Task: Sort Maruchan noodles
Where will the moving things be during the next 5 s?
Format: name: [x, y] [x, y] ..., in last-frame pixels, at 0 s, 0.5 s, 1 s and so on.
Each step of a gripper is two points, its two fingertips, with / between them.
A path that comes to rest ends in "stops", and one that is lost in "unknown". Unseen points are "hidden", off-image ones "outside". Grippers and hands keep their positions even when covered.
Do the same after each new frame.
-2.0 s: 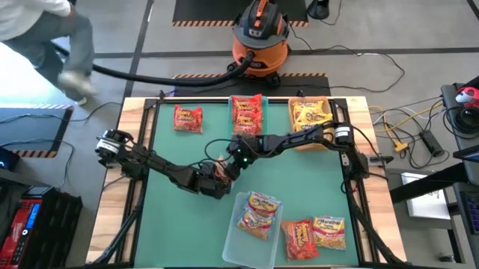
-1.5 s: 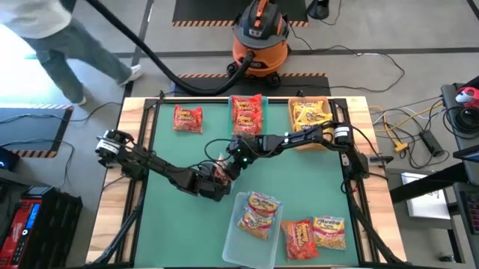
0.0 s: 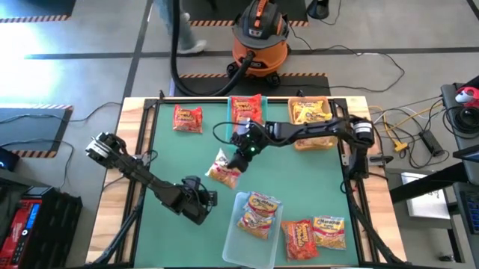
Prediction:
orange and white noodle packet: [224, 170] [239, 204] [244, 215] [249, 225] [253, 235] [251, 238] stops
red noodle packet: [188, 119] [188, 119] [188, 119] [188, 119] [188, 119] [188, 119] [188, 119] [188, 119] [189, 119] [193, 125] [207, 145]
orange shop vacuum: [260, 40] [260, 40] [260, 40] [260, 40] [260, 40] [260, 40] [260, 40] [263, 39] [283, 36] [316, 33] [357, 31]
robot's left gripper: [206, 194]/[208, 194] [206, 194]/[207, 194] [208, 197]/[210, 197] [209, 197]/[210, 197] [211, 198]/[213, 198] [214, 192]/[215, 192] [200, 155]/[201, 155] [189, 120]/[190, 120] [186, 121]/[188, 121] [190, 128]/[191, 129] [198, 148]/[200, 149]
robot's right gripper: [228, 166]/[229, 166] [240, 200]/[240, 199] [250, 229]/[250, 228] [256, 233]/[256, 232] [256, 232]/[256, 230] [257, 228]/[257, 220] [251, 197]/[252, 190] [248, 162]/[250, 156] [247, 152]/[249, 146] [243, 135]/[246, 129] [244, 129]/[247, 123]

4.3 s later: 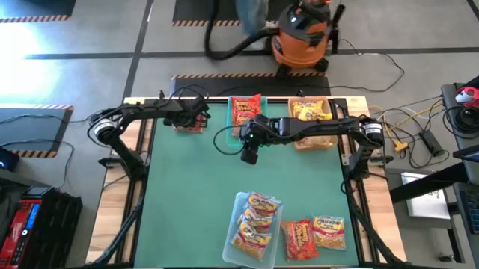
red noodle packet: [189, 120] [198, 133] [221, 162] [228, 167] [233, 169] [237, 170] [241, 170] [244, 170] [247, 170] stops
orange shop vacuum: [301, 34] [338, 31] [385, 30] [417, 22] [431, 19] stops
robot's left gripper: [187, 124]/[189, 124] [195, 139]/[196, 140] [214, 165]/[215, 167] [226, 170]/[227, 172] [225, 175]/[226, 176] [233, 175]/[235, 176] [237, 176]/[238, 177] [241, 175]/[242, 176] [244, 175]/[245, 176] [245, 174]/[246, 175] [248, 171]/[249, 172]
robot's right gripper: [243, 143]/[245, 137] [245, 129]/[248, 123] [242, 127]/[245, 122] [239, 144]/[242, 139] [237, 159]/[240, 155] [243, 162]/[245, 159] [245, 167]/[249, 161] [244, 167]/[249, 162] [246, 169]/[250, 164] [247, 170]/[250, 166] [248, 168]/[248, 168]

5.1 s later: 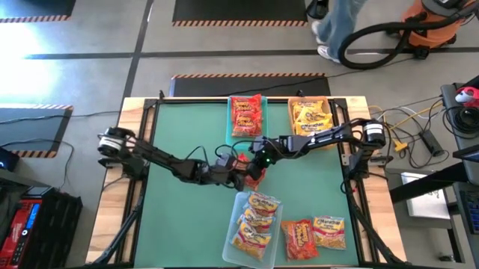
red noodle packet: [251, 170] [245, 165] [245, 135] [245, 126] [245, 132] stops
red noodle packet: [299, 239] [299, 239] [299, 239] [299, 239] [299, 239] [299, 239] [299, 239] [299, 239] [299, 239] [299, 238] [294, 222]
robot's left gripper: [247, 172]/[248, 173] [241, 170]/[242, 171] [234, 166]/[235, 166] [232, 162]/[233, 163] [231, 162]/[233, 163] [236, 161]/[237, 162] [237, 160]/[238, 161] [239, 164]/[240, 164] [244, 170]/[245, 171] stops
robot's right gripper: [248, 168]/[248, 168] [247, 162]/[247, 162] [249, 132]/[249, 132] [253, 127]/[253, 127] [253, 129]/[254, 124] [264, 145]/[266, 140] [280, 168]/[282, 163] [296, 204]/[299, 198] [309, 235]/[313, 230] [299, 250]/[304, 245] [299, 236]/[303, 230]

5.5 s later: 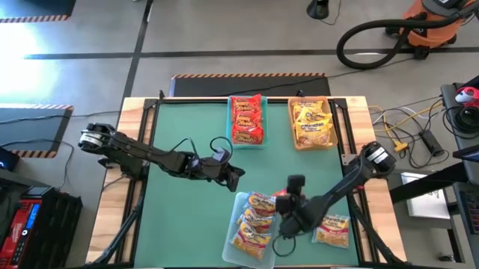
red noodle packet: [290, 206] [290, 203] [290, 198] [289, 191] [287, 184] [287, 182] [287, 182] [287, 182] [285, 178] [281, 177] [275, 177]
robot's left gripper: [244, 171]/[245, 172] [243, 164]/[244, 165] [243, 162]/[244, 163] [243, 163]/[244, 163] [243, 162]/[244, 163] [243, 161]/[244, 162] [243, 160]/[244, 161] [243, 160]/[244, 160] [243, 160]/[244, 160] [243, 163]/[246, 165] [249, 177]/[254, 180]
robot's right gripper: [287, 195]/[288, 189] [289, 203]/[294, 198] [288, 213]/[294, 210] [295, 208]/[300, 205] [295, 187]/[299, 182] [293, 182]/[296, 177] [297, 189]/[303, 187] [300, 188]/[306, 187] [301, 176]/[306, 173] [280, 171]/[284, 166] [283, 174]/[288, 170]

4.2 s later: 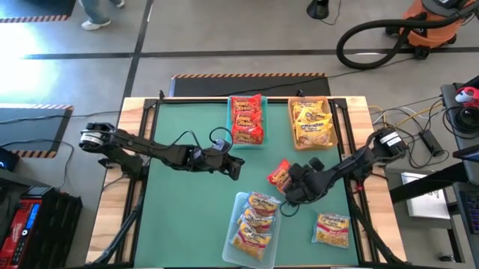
red noodle packet: [284, 177] [279, 177] [273, 177] [268, 173] [263, 169] [266, 169] [266, 170] [266, 170] [266, 172] stops
robot's left gripper: [243, 160]/[244, 161] [243, 169]/[247, 172] [254, 179]/[258, 182] [254, 177]/[258, 179] [252, 172]/[257, 172] [254, 169]/[259, 169] [255, 170]/[260, 170] [255, 174]/[259, 174] [257, 174]/[262, 175] [253, 180]/[260, 180] [247, 178]/[253, 177]
robot's right gripper: [295, 174]/[299, 170] [275, 167]/[278, 162] [280, 175]/[284, 170] [269, 170]/[273, 166] [268, 166]/[272, 162] [268, 167]/[271, 162] [267, 167]/[271, 163] [267, 168]/[270, 163] stops

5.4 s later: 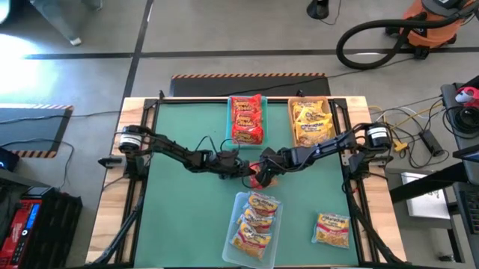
red noodle packet: [263, 175] [260, 175] [260, 175] [259, 173] [258, 163] [257, 159] stops
robot's left gripper: [249, 174]/[255, 173] [249, 171]/[255, 170] [251, 171]/[253, 170] [252, 172]/[254, 172] [255, 153]/[257, 153] [256, 150]/[257, 150] [249, 151]/[251, 152] [252, 154]/[253, 157] [243, 157]/[246, 162] [246, 150]/[250, 156] [253, 154]/[257, 159]
robot's right gripper: [263, 171]/[266, 167] [262, 171]/[265, 167] [263, 172]/[267, 168] [272, 169]/[275, 165] [283, 169]/[286, 164] [286, 169]/[288, 164] [265, 176]/[268, 172] [273, 181]/[277, 178] [264, 169]/[268, 166] stops

